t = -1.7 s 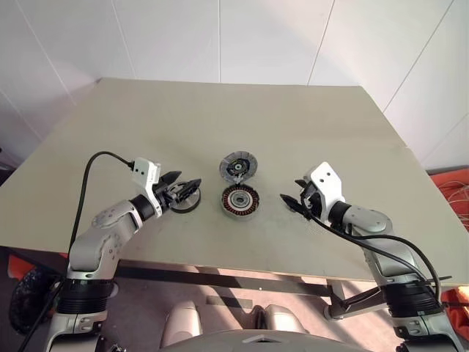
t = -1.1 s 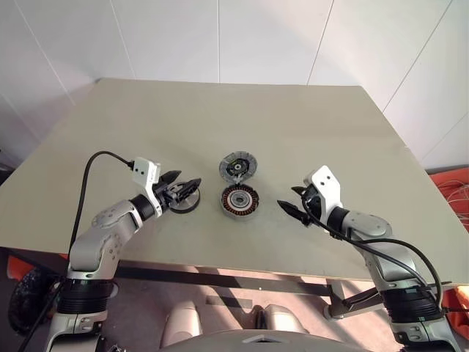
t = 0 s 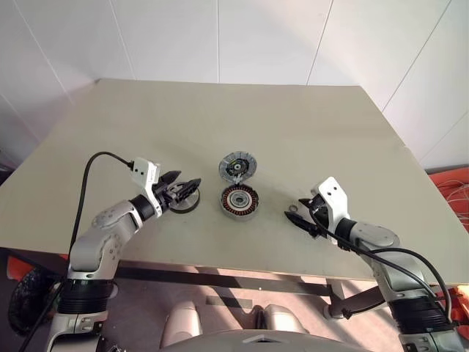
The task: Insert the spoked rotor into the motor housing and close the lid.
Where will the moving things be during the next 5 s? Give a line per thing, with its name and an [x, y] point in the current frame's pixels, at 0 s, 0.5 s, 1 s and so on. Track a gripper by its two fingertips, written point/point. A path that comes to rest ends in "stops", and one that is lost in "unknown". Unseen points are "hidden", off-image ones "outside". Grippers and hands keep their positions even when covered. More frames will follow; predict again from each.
small metal ring: [293, 208] [285, 197] [278, 185] [252, 186] [246, 188] [245, 192] hidden hidden hidden hidden hidden
left gripper: [181, 172]/[201, 179] [181, 172]/[201, 179] [181, 172]/[201, 179] [178, 171]/[198, 177] [177, 170]/[198, 176] [175, 172]/[196, 177] [174, 173]/[195, 178] stops
right gripper: [284, 212]/[298, 199] [279, 200]/[289, 190] [273, 187]/[279, 181] [248, 188]/[254, 183] [242, 189]/[247, 185] [242, 193]/[246, 188] [239, 195]/[245, 189] [235, 198]/[243, 190] [232, 200]/[241, 190] stops

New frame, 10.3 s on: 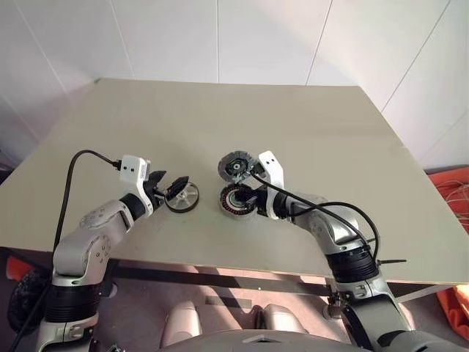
small metal ring: hidden hidden [240, 199] [240, 199] [241, 199] [241, 199] [242, 199] [244, 199] [247, 200] stops
spoked rotor: [184, 197] [184, 197] [184, 197] [184, 197] [184, 197] [185, 196] [186, 196] [188, 196] [191, 195] stops
motor housing with lid: [239, 186] [239, 186] [239, 186] [239, 186] [241, 186] [241, 186] [241, 186] [243, 186] [247, 186] stops
left gripper: [166, 171]/[188, 177] [167, 169]/[189, 175] [167, 169]/[189, 175] [167, 169]/[189, 175] [168, 172]/[188, 177] [172, 182]/[184, 184] [175, 191]/[180, 191] [181, 195]/[184, 194] [186, 197]/[190, 194] [190, 197]/[195, 192] [194, 199]/[199, 194]
right gripper: [234, 195]/[237, 193] [234, 194]/[237, 192] [235, 195]/[238, 193] [237, 189]/[240, 188] [243, 181]/[246, 179] [253, 177]/[256, 175] [263, 174]/[266, 172] stops

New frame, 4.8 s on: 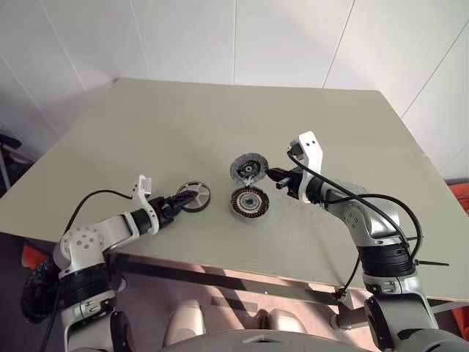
spoked rotor: [193, 197] [193, 195] [193, 194] [194, 192] [196, 189] [206, 188] [228, 189] [242, 189] [249, 190] [255, 190] [254, 192]
left gripper: [193, 197]/[199, 192] [196, 202]/[201, 197] [194, 200]/[198, 195] [192, 199]/[195, 195] [193, 198]/[196, 194] [201, 197]/[205, 192] [222, 197]/[226, 192] [236, 196]/[240, 191] [241, 196]/[246, 191] [246, 197]/[250, 192] [245, 198]/[250, 193]
right gripper: [265, 172]/[268, 169] [265, 171]/[267, 169] [265, 170]/[267, 168] [265, 169]/[267, 167] [267, 168]/[270, 165] [279, 170]/[282, 168] [290, 178]/[293, 176] [295, 182]/[298, 180] [295, 181]/[298, 179] stops

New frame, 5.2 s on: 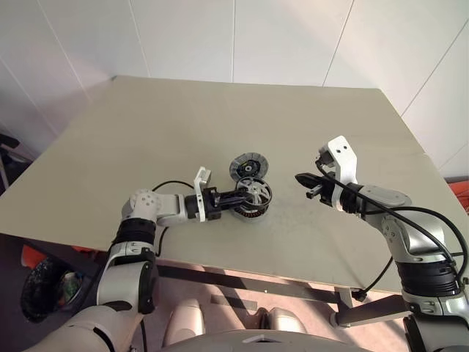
spoked rotor: [254, 193] [251, 198] [249, 201] [249, 201] [248, 201] [248, 201] [248, 201] [248, 200] [245, 198] stops
left gripper: [245, 199]/[250, 194] [240, 199]/[247, 186] [219, 198]/[222, 186] [216, 183]/[221, 177] [211, 181]/[215, 177] [206, 180]/[210, 176] [210, 177]/[214, 174] stops
right gripper: [295, 177]/[298, 175] [295, 176]/[298, 174] [288, 172]/[291, 170] [254, 183]/[257, 181] [267, 185]/[270, 183] [280, 186]/[283, 184] [284, 192]/[281, 181] [283, 198]/[272, 177] [279, 197]/[261, 179] [267, 208]/[249, 196] [261, 214]/[248, 209]

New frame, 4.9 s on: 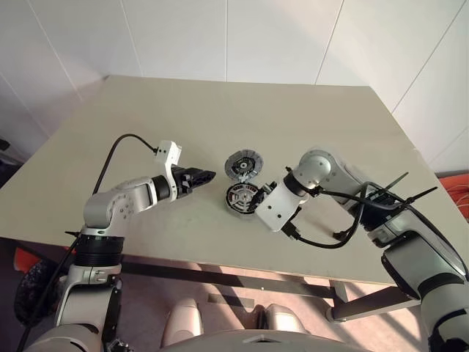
spoked rotor: [244, 198] [244, 198] [244, 198] [244, 199] [246, 200] [283, 200] [288, 199] [279, 195] [273, 183] [271, 185] [262, 182]
motor housing with lid: [245, 184] [245, 184] [244, 185] [243, 186] [246, 188] [284, 189] [292, 189] [284, 185] [275, 170] [270, 172] [261, 169]
left gripper: [212, 176]/[216, 173] [212, 177]/[216, 174] [211, 177]/[216, 174] [211, 176]/[215, 173] [210, 176]/[215, 173] [216, 183]/[220, 180] [217, 188]/[222, 185] [216, 187]/[220, 185] stops
right gripper: [261, 214]/[248, 210] [259, 212]/[248, 205] [259, 211]/[249, 205] [259, 210]/[252, 206] [262, 210]/[256, 208] [291, 215]/[292, 209] [294, 216]/[297, 209] [285, 212]/[288, 205] [280, 200]/[283, 194] [280, 199]/[282, 193] [272, 197]/[274, 190]

